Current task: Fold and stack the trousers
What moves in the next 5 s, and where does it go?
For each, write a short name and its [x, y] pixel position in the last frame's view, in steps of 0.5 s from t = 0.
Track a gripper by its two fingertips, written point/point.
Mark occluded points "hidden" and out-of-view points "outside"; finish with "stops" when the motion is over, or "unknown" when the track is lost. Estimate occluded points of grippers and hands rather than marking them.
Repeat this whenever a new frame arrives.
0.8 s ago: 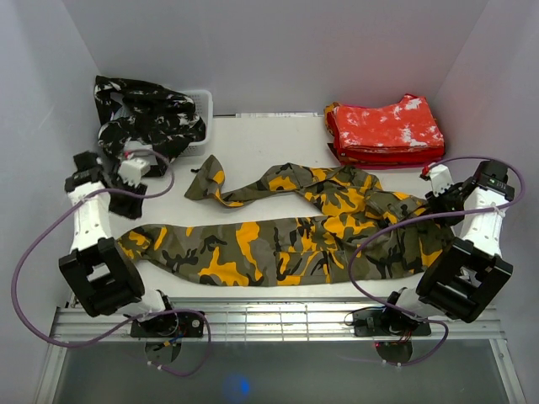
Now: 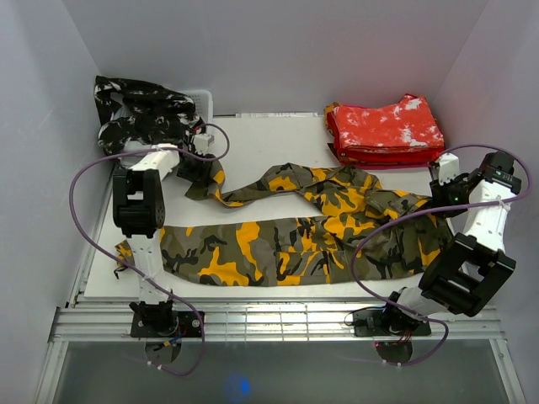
orange and green camouflage trousers: [302, 231] [299, 229] [297, 232] [295, 236] [290, 234] [285, 232] [284, 231] [281, 231] stops
robot's left gripper: [194, 180]/[207, 185] [180, 191]/[180, 191] [114, 214]/[114, 214] [97, 195]/[97, 195] [104, 204]/[110, 203] [113, 199]/[129, 201] [147, 259]/[154, 260] [129, 261]/[135, 261] [98, 223]/[116, 226] [128, 264]/[142, 266] [108, 266]/[123, 267]
robot's right gripper: [432, 212]/[436, 210] [437, 211]/[437, 211] [438, 217]/[439, 217] [452, 216]/[453, 215] [443, 216]/[458, 216] [430, 201]/[450, 196] [391, 208]/[398, 203] [406, 210]/[410, 209] [407, 210]/[412, 207] [407, 233]/[413, 228] [408, 269]/[413, 264]

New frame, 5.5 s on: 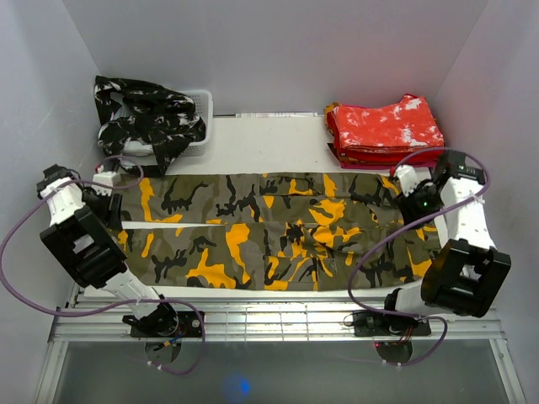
robot's left gripper: [106, 226]/[122, 229] [140, 201]/[154, 201] [143, 216]/[153, 217] [131, 190]/[153, 194] [132, 171]/[153, 172] [124, 166]/[144, 169] [115, 175]/[129, 179] [136, 201]/[143, 202] [142, 228]/[143, 228] [98, 159]/[105, 162] [124, 175]/[130, 178]
robot's right gripper: [406, 228]/[413, 221] [388, 196]/[394, 193] [401, 219]/[406, 216] [415, 177]/[433, 162] [405, 185]/[415, 175] [402, 190]/[405, 186] [416, 195]/[418, 191] [414, 189]/[416, 186] [414, 188]/[415, 185] [412, 187]/[413, 183] [410, 186]/[411, 182]

